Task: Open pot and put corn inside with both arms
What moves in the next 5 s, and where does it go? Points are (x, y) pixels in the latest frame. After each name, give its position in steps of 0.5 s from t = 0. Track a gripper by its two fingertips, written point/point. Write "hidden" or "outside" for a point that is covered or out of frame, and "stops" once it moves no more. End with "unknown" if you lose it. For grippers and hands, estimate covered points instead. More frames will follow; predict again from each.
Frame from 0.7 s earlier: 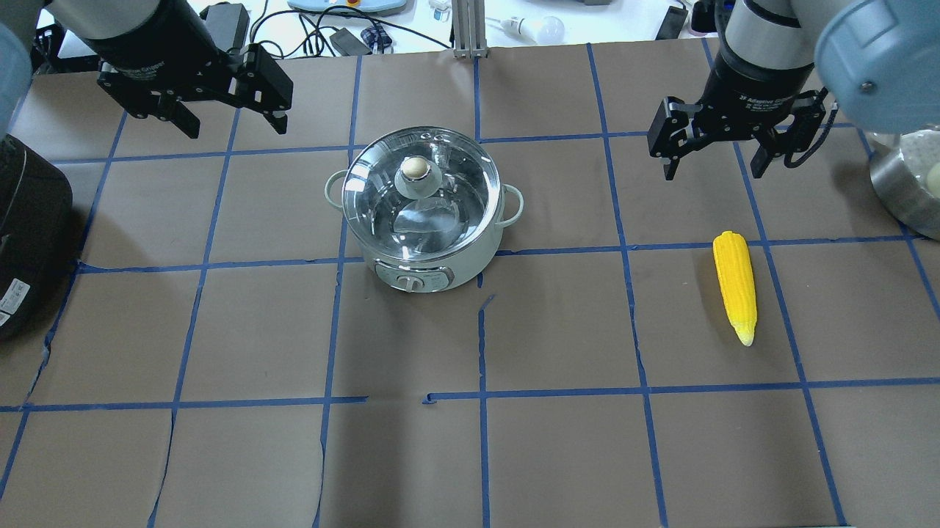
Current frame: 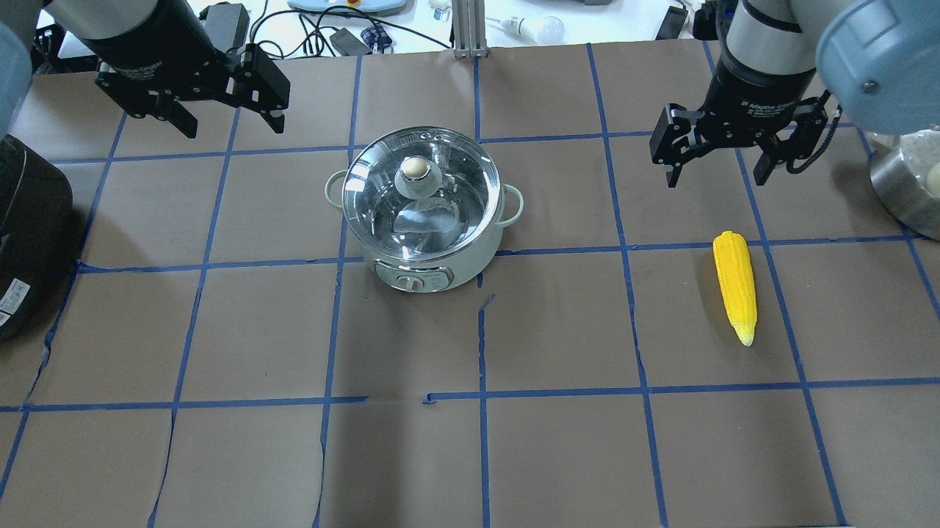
glass pot lid: (420, 192) (420, 192) (420, 192) (420, 192) (420, 192) (420, 192) (420, 192) (420, 192) (420, 192) (413, 185) (339, 175)
yellow corn cob: (736, 286) (736, 286) (736, 286) (736, 286) (736, 286) (736, 286) (736, 286) (736, 286) (736, 286) (736, 286) (734, 262)
robot's left gripper: (199, 131)/(279, 126) (205, 142)/(284, 138) (206, 143)/(284, 139) (203, 143)/(282, 139) (211, 146)/(287, 141) (275, 138)/(343, 129) (372, 156)/(432, 146) (392, 172)/(445, 164) (396, 176)/(443, 169) (397, 165)/(428, 161) (324, 143)/(358, 139)
robot's right gripper: (673, 181)/(754, 180) (674, 166)/(753, 165) (668, 165)/(747, 165) (666, 167)/(744, 167) (667, 172)/(745, 172) (692, 161)/(769, 165) (729, 164)/(800, 171) (713, 203)/(775, 207) (704, 253)/(761, 256) (706, 279)/(761, 283) (722, 267)/(748, 269)

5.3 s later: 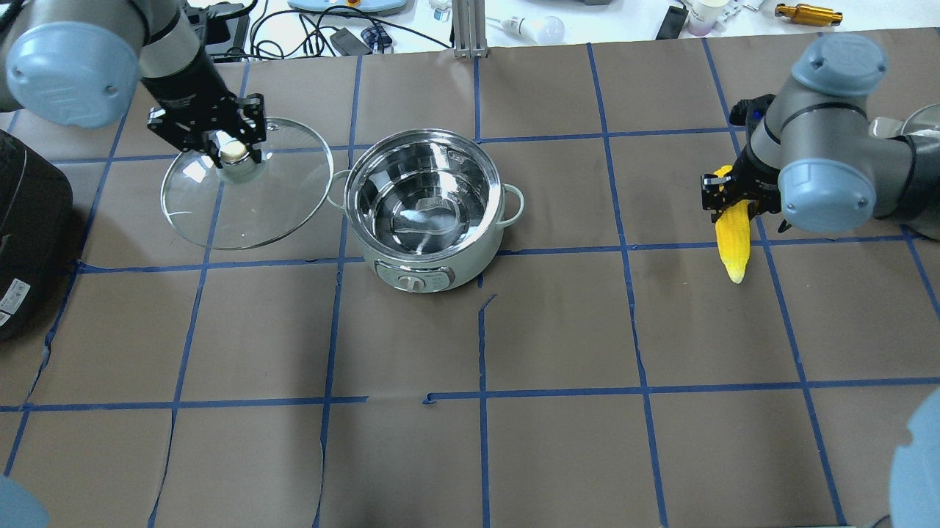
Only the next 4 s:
glass pot lid: (247, 183) (203, 223) (185, 254) (187, 260) stops
yellow corn cob: (731, 224) (587, 176) (461, 167) (427, 191) (419, 210) stops
robot's left gripper: (225, 161)/(258, 157) (162, 205)/(191, 200) (164, 239)/(192, 236) (165, 246)/(193, 242) (142, 235)/(194, 227) (157, 194)/(219, 187) (203, 172)/(275, 163) (216, 174)/(295, 163) (207, 161)/(285, 153)
robot's right gripper: (714, 217)/(741, 219) (595, 145)/(620, 146) (453, 150)/(475, 148) (411, 177)/(438, 172) (408, 168)/(466, 159) (514, 124)/(577, 124) (635, 147)/(706, 142) (664, 179)/(741, 173) (673, 192)/(756, 190)

